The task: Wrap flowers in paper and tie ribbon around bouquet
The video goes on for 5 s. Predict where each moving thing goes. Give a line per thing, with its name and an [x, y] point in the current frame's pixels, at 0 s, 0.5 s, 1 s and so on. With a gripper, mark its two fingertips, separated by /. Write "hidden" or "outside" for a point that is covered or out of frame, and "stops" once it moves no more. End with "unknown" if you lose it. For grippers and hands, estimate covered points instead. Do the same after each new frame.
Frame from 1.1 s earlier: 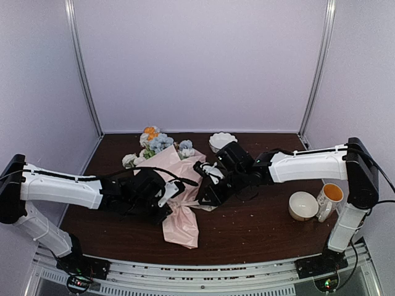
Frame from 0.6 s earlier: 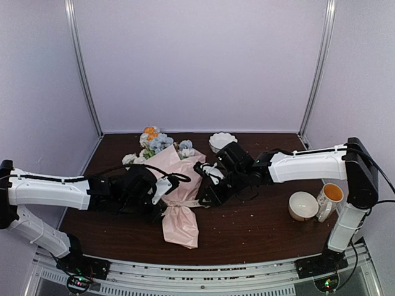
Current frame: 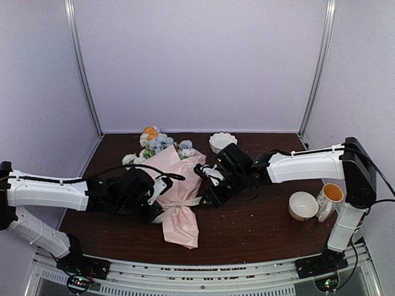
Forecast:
cream printed ribbon: [177, 207] [169, 210] [168, 212] [165, 213] [164, 214] [165, 214] [170, 212] [175, 210] stops
robot's left gripper: [159, 207]/[160, 207] [136, 228]/[136, 228] [130, 223]/[147, 231] [121, 197]/[139, 201] [133, 199]/[142, 201] [140, 194]/[140, 194] [138, 196]/[138, 196] [150, 184]/[156, 187] [158, 185]/[175, 191] [169, 192]/[169, 192] [164, 183]/[164, 183]
robot's right gripper: [201, 204]/[206, 200] [197, 201]/[205, 197] [192, 208]/[201, 204] [191, 206]/[195, 204] [193, 205]/[194, 205] [196, 208]/[196, 207] [207, 225]/[207, 224] [207, 226]/[208, 226] [208, 227]/[208, 226] [208, 226]/[208, 226] [208, 230]/[208, 230]

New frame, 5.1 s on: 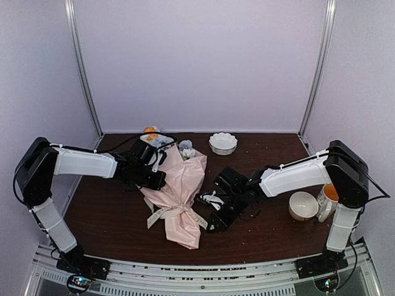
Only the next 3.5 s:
robot's left gripper: [164, 184]/[164, 184] [161, 184]/[161, 184] [160, 185]/[160, 185] [147, 184]/[147, 184] [140, 204]/[140, 204] [128, 197]/[148, 201] [123, 186]/[143, 192] [80, 170]/[103, 166]
robot's right gripper: [208, 231]/[208, 231] [211, 236]/[211, 235] [213, 237]/[213, 237] [214, 209]/[214, 209] [214, 205]/[214, 205] [210, 197]/[226, 189] [254, 145]/[273, 147] [299, 142]/[318, 153]

